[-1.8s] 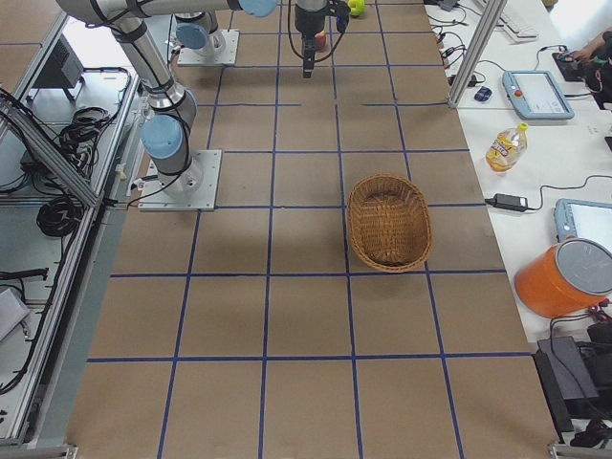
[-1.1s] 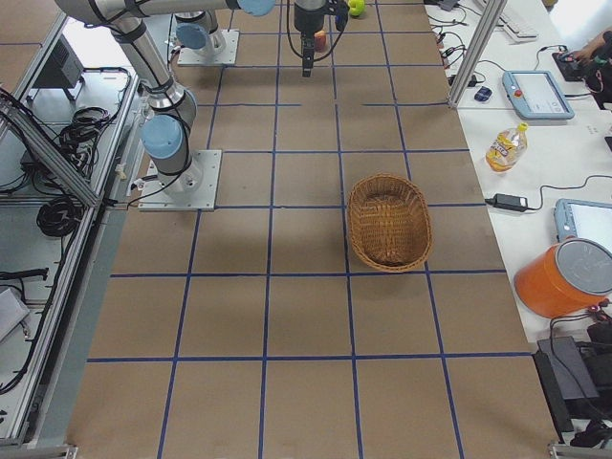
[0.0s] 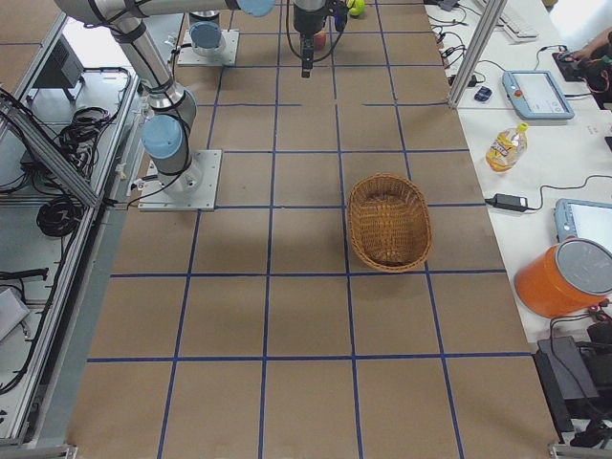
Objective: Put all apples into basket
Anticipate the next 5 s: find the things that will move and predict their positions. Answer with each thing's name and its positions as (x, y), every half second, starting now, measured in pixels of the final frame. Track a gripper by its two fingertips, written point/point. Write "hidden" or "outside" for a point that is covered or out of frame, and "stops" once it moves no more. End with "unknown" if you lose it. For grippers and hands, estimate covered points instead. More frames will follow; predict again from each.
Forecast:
red-yellow apple: (318, 40) (320, 39) (322, 37) (322, 48) (322, 70) (321, 91) (323, 106) stops
robot's left gripper: (325, 17)/(322, 27) (320, 29)/(317, 38) (320, 34)/(318, 42) (324, 35)/(322, 44) (320, 66)/(320, 76) (317, 83)/(317, 93) (323, 80)/(324, 92) (336, 40)/(335, 52) (331, 6)/(328, 15) outside/(313, 1) outside
robot's right gripper: (305, 57)/(306, 77) (305, 57)/(306, 77) (305, 57)/(306, 77) (306, 57)/(306, 77) (306, 58)/(306, 78) (304, 67)/(304, 86) (301, 77)/(301, 96) (311, 82)/(309, 101) (329, 86)/(324, 105) (340, 83)/(334, 101) (342, 88)/(333, 105)

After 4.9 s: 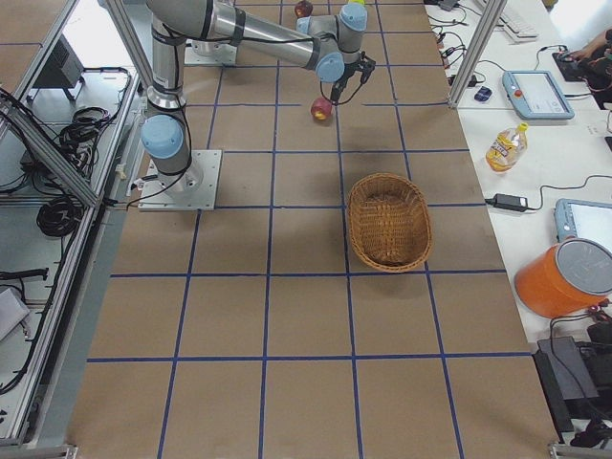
red-yellow apple: (321, 110) (320, 109) (321, 109) (325, 109) (331, 107) (345, 128) (364, 164) (382, 200) (383, 213) (382, 223) (383, 222)
dark red apple: (303, 10) (303, 10) (303, 9) (303, 7) (306, 3) (313, 21) (323, 52) (333, 84) (336, 95) (338, 103) (338, 103)
robot's left gripper: outside outside/(312, 4) (301, 1)/(309, 10) (300, 4)/(308, 12) outside/(307, 6) (322, 6)/(322, 15) (333, 49)/(332, 57) (335, 80)/(335, 89) (335, 90)/(335, 101) (339, 68)/(338, 79) (344, 22)/(342, 33)
robot's right gripper: (342, 88)/(334, 104) (337, 93)/(327, 108) (331, 94)/(322, 110) (323, 100)/(314, 114) (327, 102)/(320, 112) (356, 112)/(349, 124) (373, 145)/(370, 160) (382, 192)/(381, 208) (381, 214)/(379, 229) (382, 203)/(379, 224) (377, 129)/(372, 150)

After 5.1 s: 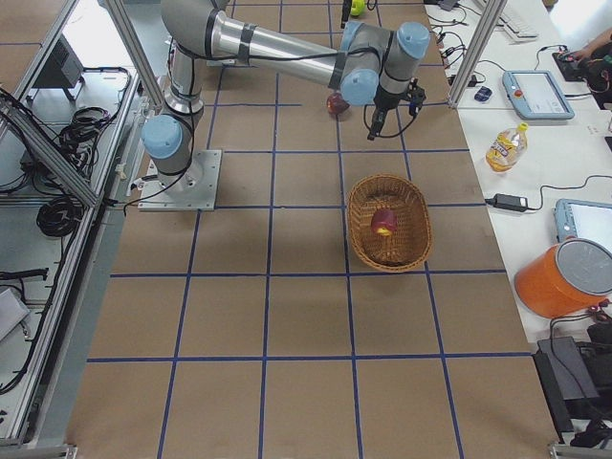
dark red apple: (338, 103) (338, 103) (338, 103) (338, 103) (338, 103) (341, 101) (351, 97) (373, 145) (376, 189) (377, 231) (376, 244)
green apple: (356, 7) hidden hidden hidden (356, 7) (356, 6) (355, 3) (351, 21) (346, 52) (341, 85) (340, 95)
robot's left gripper: (344, 18)/(343, 29) outside outside outside/(353, 4) (360, 3)/(355, 9) (358, 3)/(355, 8) (357, 1)/(353, 4) (353, 19)/(351, 25) (352, 61)/(354, 70) (342, 87)/(344, 97) (341, 85)/(344, 97)
robot's right gripper: (375, 118)/(370, 139) (354, 79)/(352, 96) (349, 83)/(349, 100) (344, 92)/(346, 109) (339, 92)/(340, 109) (332, 96)/(334, 111) (345, 92)/(346, 107) (369, 140)/(366, 158) (370, 208)/(367, 229) (370, 235)/(365, 255) (373, 231)/(366, 254)

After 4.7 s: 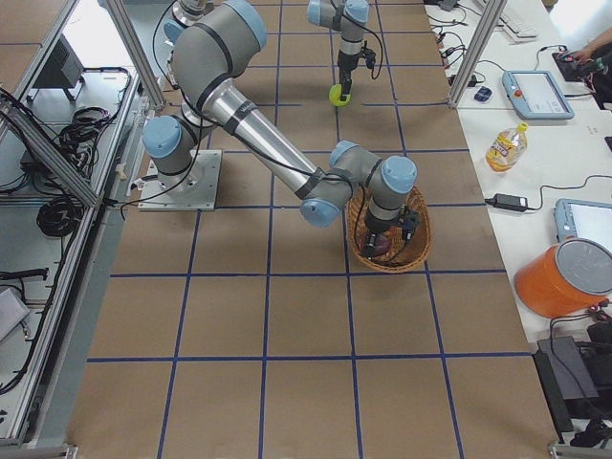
green apple: (339, 95) (340, 96) (340, 97) (340, 98) (340, 98) (340, 98) (341, 97) (342, 95) (351, 94) (364, 94) (377, 126)
robot's left gripper: (340, 90)/(342, 100) (344, 79)/(346, 91) (347, 41)/(348, 53) outside/(335, 6) outside stops
robot's right gripper: (370, 235)/(364, 256) (374, 229)/(367, 253) (376, 183)/(371, 206) (369, 107)/(362, 126) (355, 82)/(344, 97) (349, 82)/(337, 96) (346, 83)/(335, 97) (344, 85)/(334, 99) (346, 87)/(337, 100) (362, 87)/(354, 99) (379, 116)/(374, 129)

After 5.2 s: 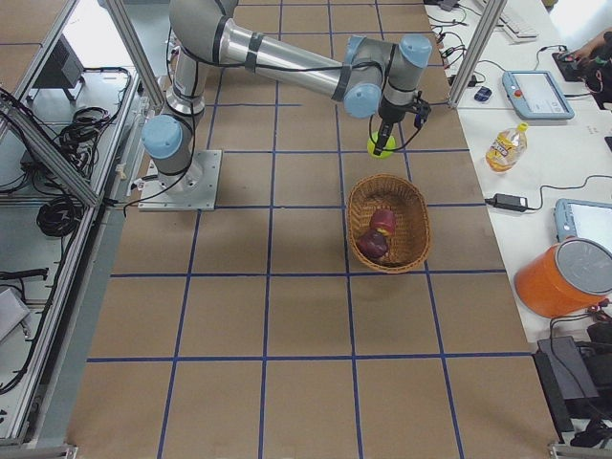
green apple: (382, 144) (380, 165) (379, 185) (377, 200) (375, 199) stops
robot's right gripper: (381, 138)/(376, 152) (378, 177)/(375, 193) (382, 185)/(378, 203) (375, 153)/(371, 174) (355, 101)/(353, 121) (331, 61)/(329, 81) (307, 58)/(304, 79) (306, 60)/(303, 82) (308, 58)/(306, 79) stops

